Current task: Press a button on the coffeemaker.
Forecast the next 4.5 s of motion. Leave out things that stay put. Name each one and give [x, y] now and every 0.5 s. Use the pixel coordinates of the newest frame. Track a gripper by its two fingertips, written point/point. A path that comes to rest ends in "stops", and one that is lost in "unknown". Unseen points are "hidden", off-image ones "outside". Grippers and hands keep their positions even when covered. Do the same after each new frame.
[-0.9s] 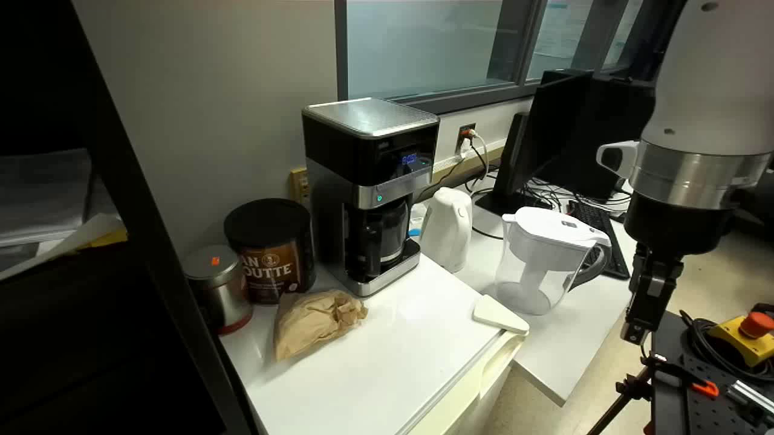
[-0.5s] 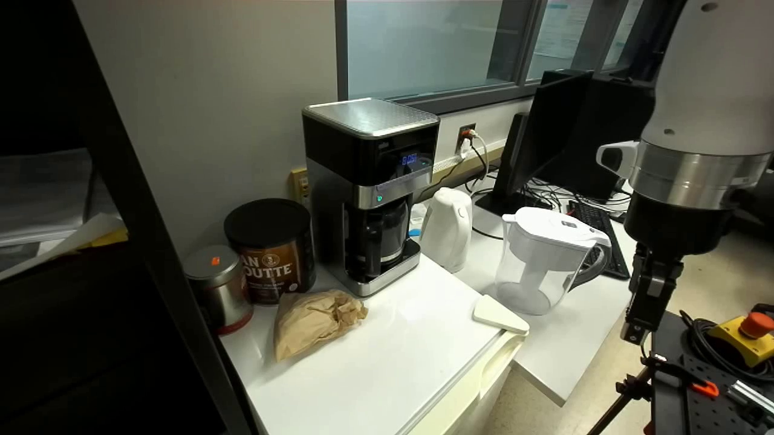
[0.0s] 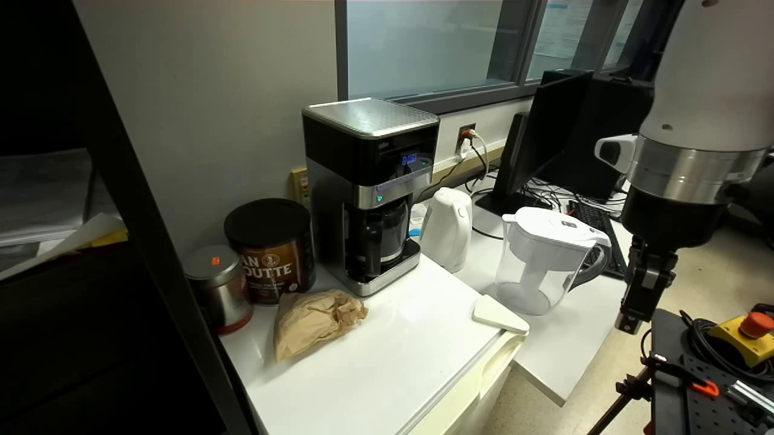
gripper: [633, 283]/[622, 327] [601, 229]/[591, 272] [564, 196]/[559, 221] [519, 183]/[519, 184] [482, 176]/[482, 177] [450, 176]/[450, 177] [433, 174]/[433, 175] [426, 173]/[426, 174] [427, 176]/[427, 176] [443, 186]/[443, 187]

